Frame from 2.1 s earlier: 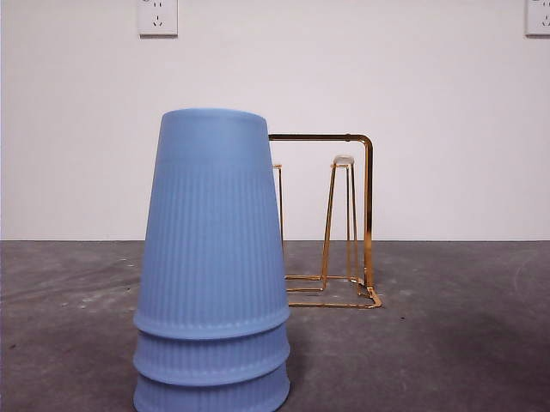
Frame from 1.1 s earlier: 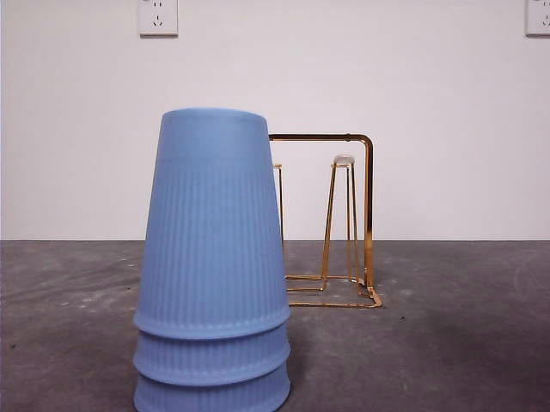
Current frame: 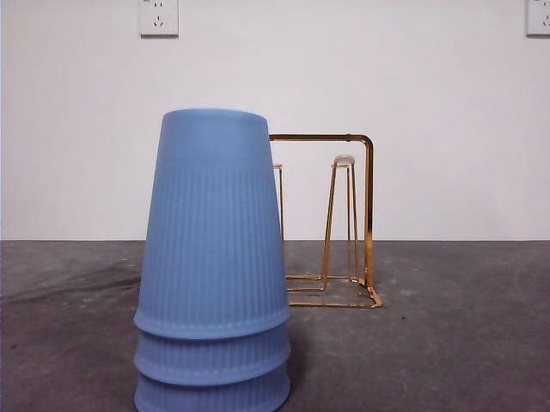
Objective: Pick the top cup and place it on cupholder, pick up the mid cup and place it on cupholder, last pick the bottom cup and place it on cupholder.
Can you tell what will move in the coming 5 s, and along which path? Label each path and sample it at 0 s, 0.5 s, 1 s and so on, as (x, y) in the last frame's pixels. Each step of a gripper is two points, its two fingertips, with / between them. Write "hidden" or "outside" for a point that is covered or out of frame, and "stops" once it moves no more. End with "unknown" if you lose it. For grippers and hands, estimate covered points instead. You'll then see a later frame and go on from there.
blue ribbed cup: (213, 226) (213, 226) (213, 226) (213, 226) (213, 226) (213, 226) (213, 226) (216, 225) (213, 191) (206, 139) (196, 101)
right gripper: outside outside outside outside (236, 0)/(327, 50) (165, 75)/(272, 138) (161, 116)/(269, 158) (173, 125)/(258, 147) (172, 91)/(256, 116) (167, 38)/(256, 71) (155, 4)/(245, 43)

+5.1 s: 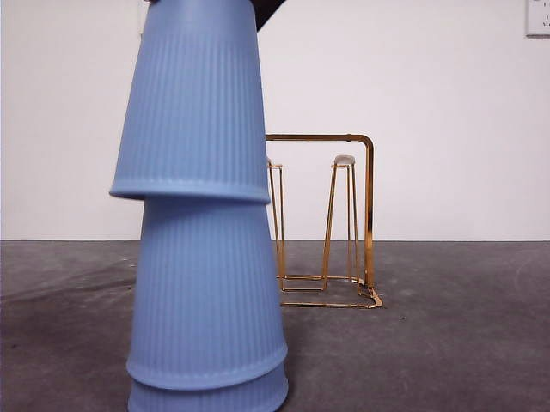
blue ribbed cup: (194, 97) (170, 57) (171, 18) (249, 0) (332, 30) (358, 87) (344, 156) (335, 205) (339, 211) stops
blue ribbed cup: (205, 274) (193, 267) (201, 271) (207, 275) stops
blue ribbed cup: (207, 314) (198, 307) (203, 312) (206, 316) stops
right gripper: (153, 0)/(243, 40) outside outside outside outside (334, 27)/(393, 31) (317, 104)/(370, 105) (313, 106)/(370, 113) (334, 9)/(404, 30) outside outside

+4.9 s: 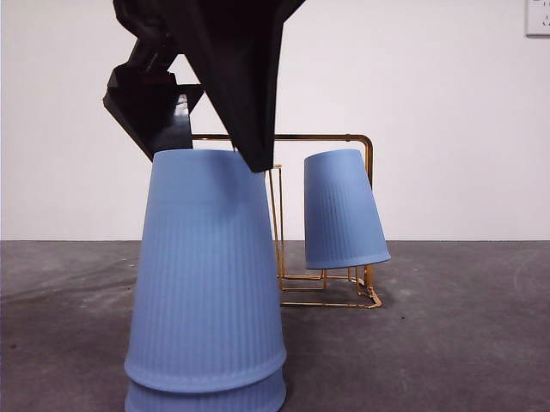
blue ribbed cup: (207, 275) (207, 275) (206, 270) (208, 195) (191, 102) (157, 34) (154, 79) (175, 147) (177, 207) stops
left gripper: (179, 185)/(261, 170) (181, 184)/(235, 184) (186, 179)/(231, 181) (180, 114)/(232, 110) (168, 57)/(224, 44) outside (125, 29)/(170, 30) (151, 100)/(197, 107) (153, 141)/(201, 139) (125, 57)/(188, 21) outside

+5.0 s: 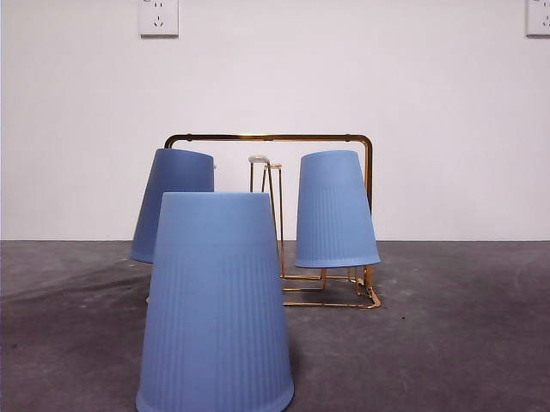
blue ribbed cup: (215, 312) (215, 312) (215, 312) (217, 312) (226, 189) (238, 71) (259, 86) (257, 155) (255, 203) (256, 211) (257, 211)
right gripper: outside (217, 3)/(326, 62) (125, 138)/(266, 180) (152, 229)/(268, 230) (173, 128)/(274, 131) (200, 25)/(280, 37) (229, 48)/(296, 55) (225, 121)/(288, 120) (230, 141)/(299, 142) (251, 82)/(333, 89) outside

